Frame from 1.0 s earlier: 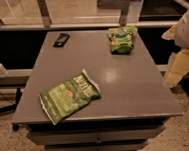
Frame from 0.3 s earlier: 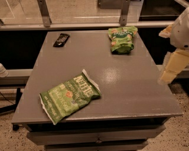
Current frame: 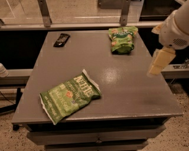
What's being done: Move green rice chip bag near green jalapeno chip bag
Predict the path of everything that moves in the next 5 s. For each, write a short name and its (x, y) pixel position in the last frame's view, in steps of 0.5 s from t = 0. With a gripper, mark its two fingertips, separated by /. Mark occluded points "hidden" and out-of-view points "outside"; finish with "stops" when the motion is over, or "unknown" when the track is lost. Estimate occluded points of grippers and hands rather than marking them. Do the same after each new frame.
green rice chip bag: (122, 40) (122, 40) (122, 40) (122, 40) (122, 37) (123, 35) stops
robot gripper with yellow fingers: (151, 75)/(152, 31) (139, 64)/(146, 26) (131, 56)/(141, 24) (125, 49)/(137, 24) (123, 42)/(130, 29) (124, 37)/(126, 31) (125, 35)/(125, 32) (126, 35)/(126, 33) (127, 36)/(127, 33) (127, 41)/(134, 25) (127, 46)/(140, 16)

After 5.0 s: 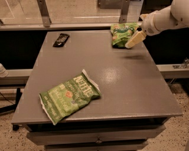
green rice chip bag: (123, 35) (123, 35) (123, 35) (123, 35) (122, 34) (122, 34) (120, 34) (115, 42) (106, 53) (99, 64) (95, 69)
robot gripper with yellow fingers: (127, 46)/(140, 16) (124, 47)/(139, 18) (122, 47)/(136, 23) (120, 46)/(132, 28) (121, 44)/(129, 31) (122, 42)/(127, 32) (122, 42)/(127, 31) (120, 49)/(123, 39) (115, 60)/(117, 49) (111, 72)/(112, 60) (109, 79)/(108, 65)

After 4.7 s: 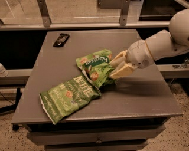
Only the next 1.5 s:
green rice chip bag: (96, 68) (94, 70) (92, 72) (91, 74)
green Kettle jalapeno chip bag: (70, 97) (69, 99) (68, 102) (68, 104)
robot gripper with yellow fingers: (110, 76)/(110, 64) (109, 80)/(108, 65) (108, 83)/(106, 67) (107, 85)/(104, 68)

